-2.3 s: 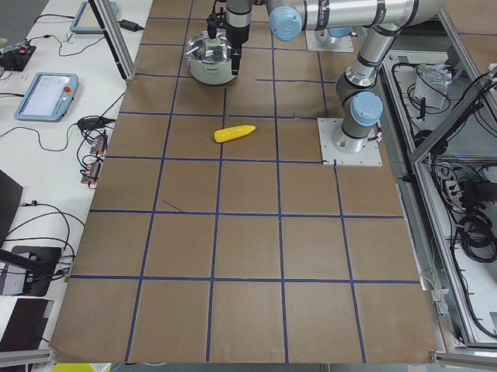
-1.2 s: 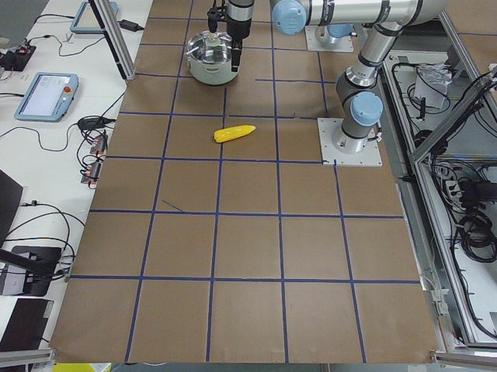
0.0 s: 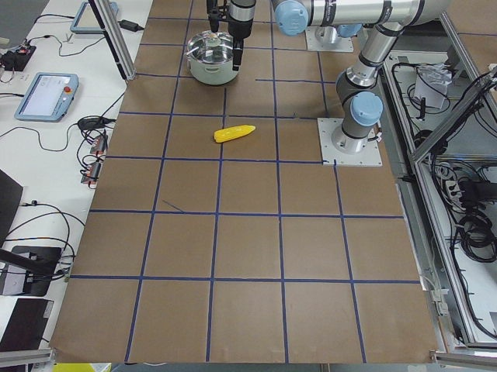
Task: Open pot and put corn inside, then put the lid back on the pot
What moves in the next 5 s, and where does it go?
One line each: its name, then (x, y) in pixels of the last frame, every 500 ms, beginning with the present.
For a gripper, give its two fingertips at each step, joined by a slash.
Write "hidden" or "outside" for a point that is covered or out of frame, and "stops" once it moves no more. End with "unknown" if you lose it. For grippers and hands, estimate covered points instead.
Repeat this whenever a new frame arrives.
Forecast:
glass pot lid: (212, 46) (212, 46) (212, 46) (212, 46) (212, 46) (212, 46) (211, 42) (211, 33) (219, 6) hidden hidden
robot's left gripper: (235, 70)/(236, 53) (233, 68)/(233, 51) (225, 66)/(226, 48) (225, 65)/(226, 47) (217, 70)/(219, 53) (204, 95)/(208, 78) (213, 131)/(214, 113) (217, 137)/(218, 120) (219, 147)/(218, 131) (225, 150)/(220, 135) (219, 143)/(215, 127)
robot's right gripper: (210, 23)/(212, 12) (208, 31)/(211, 19) (209, 41)/(211, 29) (209, 42)/(211, 31) (211, 44)/(213, 33) (210, 43)/(212, 35) (210, 43)/(211, 36) (208, 31)/(209, 24) outside outside outside

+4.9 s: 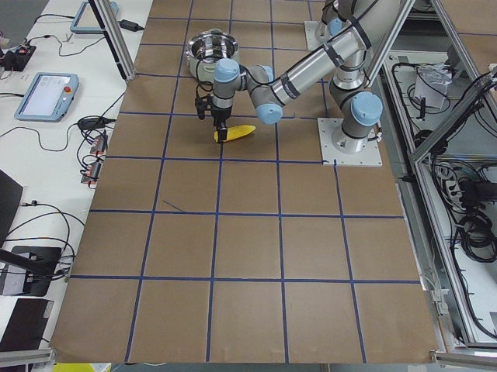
yellow corn cob: (234, 133) (234, 133) (234, 133) (234, 133) (234, 134) (234, 134) (233, 120) (231, 92) (229, 64) (225, 48) (217, 43)
robot's left gripper: (220, 143)/(216, 127) (219, 140)/(215, 124) (223, 139)/(218, 124) (227, 141)/(221, 126) (229, 142)/(223, 127) (230, 142)/(225, 129) (227, 134)/(224, 129) (225, 105)/(224, 102) (225, 64)/(222, 61) (221, 48)/(218, 46) (215, 41)/(212, 38)

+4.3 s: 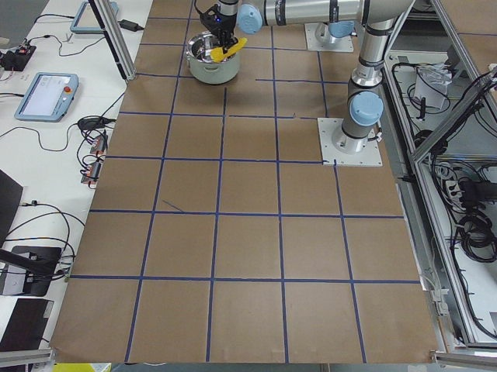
yellow corn cob: (228, 50) (221, 45) (214, 41) (213, 46) (212, 52) stops
glass pot lid: hidden hidden hidden hidden hidden (224, 11) (219, 17) (210, 30) (207, 38) (208, 42) (208, 44)
robot's left gripper: (224, 55)/(222, 52) (218, 42)/(215, 39) (214, 43)/(210, 40) (218, 45)/(205, 34) (212, 59)/(204, 44) (211, 68)/(212, 52) (227, 62)/(228, 46) (241, 56)/(242, 39) stops
robot's right gripper: outside outside outside outside outside outside (217, 20)/(216, 13) (207, 29)/(207, 22) (206, 38)/(205, 31) stops

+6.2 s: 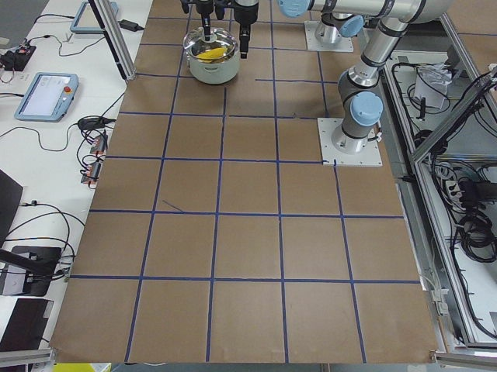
robot's right gripper: (207, 41)/(206, 34) (207, 41)/(206, 34) (208, 41)/(207, 35) (209, 42)/(208, 35) (209, 42)/(208, 35) (210, 42)/(209, 35) (210, 41)/(209, 35) (210, 42)/(209, 34) (208, 39)/(207, 31) (201, 11)/outside outside

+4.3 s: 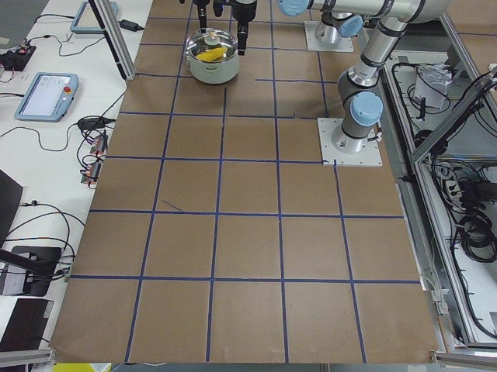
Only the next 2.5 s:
robot's right gripper: (201, 30)/(201, 18) outside outside outside outside outside

